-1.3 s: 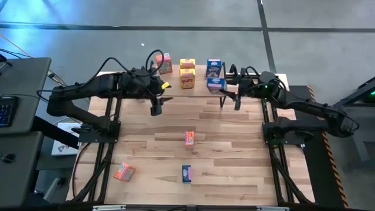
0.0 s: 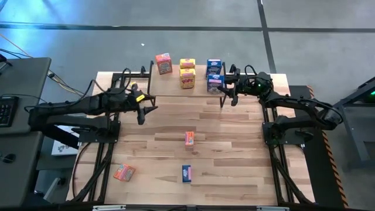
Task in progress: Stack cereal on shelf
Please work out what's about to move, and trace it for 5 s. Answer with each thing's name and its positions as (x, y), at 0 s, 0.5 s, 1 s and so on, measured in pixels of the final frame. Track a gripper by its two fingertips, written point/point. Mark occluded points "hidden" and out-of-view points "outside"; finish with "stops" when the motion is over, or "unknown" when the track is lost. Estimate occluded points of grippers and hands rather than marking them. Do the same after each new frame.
robot's left gripper: (156, 98)/(158, 106) (152, 107)/(153, 115) (150, 109)/(151, 117) stops

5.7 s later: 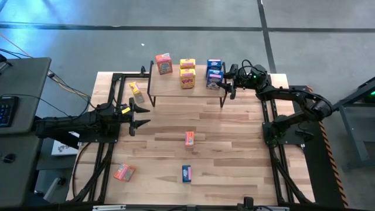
robot's right gripper: (216, 83)/(217, 76) (217, 82)/(218, 76) (219, 83)/(221, 76) (219, 88)/(220, 81) (219, 89)/(221, 82) (215, 95)/(217, 89) (213, 91)/(216, 85) (212, 94)/(214, 88) stops

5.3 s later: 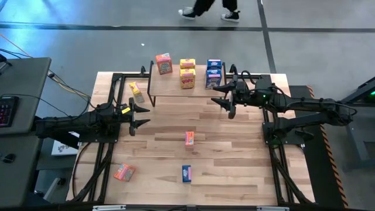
robot's left gripper: (150, 111)/(151, 120) (149, 106)/(151, 115) (148, 103)/(150, 111) (132, 94)/(133, 104) (119, 70)/(126, 73) (118, 64)/(125, 64) (122, 62)/(129, 62) (124, 74)/(132, 72) (129, 78)/(137, 76) (126, 82)/(135, 81) (126, 81)/(134, 80)
robot's right gripper: (211, 98)/(213, 88) (213, 94)/(214, 84) (213, 95)/(215, 86) (213, 95)/(215, 86) (213, 96)/(215, 87) (214, 97)/(216, 88) (214, 99)/(216, 90) (215, 100)/(216, 91) (215, 101)/(217, 92) (214, 103)/(216, 94) (214, 112)/(216, 103)

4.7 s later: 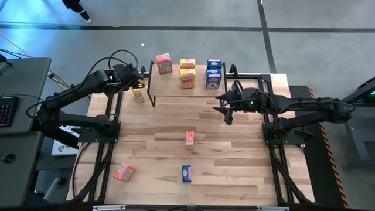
robot's left gripper: (126, 81)/(135, 81) (126, 81)/(134, 80) (126, 81)/(134, 80) (126, 81)/(134, 80) (126, 81)/(134, 80) (127, 83)/(136, 82) (127, 83)/(136, 82) (127, 83)/(135, 81) (129, 84)/(137, 82) (127, 87)/(139, 84) (128, 91)/(139, 87)
robot's right gripper: (213, 107)/(215, 98) (218, 114)/(219, 105) (228, 115)/(229, 106) (231, 119)/(231, 110) stops

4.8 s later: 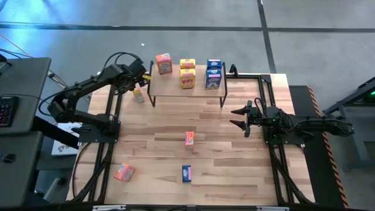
yellow cereal box: (137, 92) (137, 92) (136, 92) (135, 91) (132, 85) (134, 79) (142, 77) (161, 85) (177, 91) (183, 90) (185, 87)
robot's left gripper: (128, 89)/(139, 85) (129, 91)/(139, 87) (132, 91)/(138, 89) (132, 89)/(136, 87) (124, 85)/(129, 83) (121, 79)/(125, 79) (135, 74)/(138, 77) (155, 84)/(158, 88) (173, 89)/(174, 94) (178, 89)/(179, 95) (182, 85)/(182, 91)

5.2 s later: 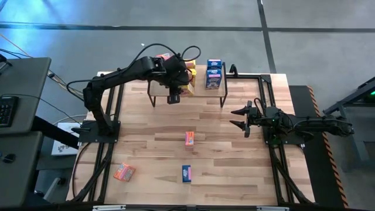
robot's left gripper: (182, 85)/(182, 91) (184, 83)/(184, 89) (182, 83)/(182, 89) (182, 83)/(182, 88) (181, 81)/(181, 89) (182, 79)/(183, 87) (182, 77)/(183, 86) (180, 74)/(182, 84) stops

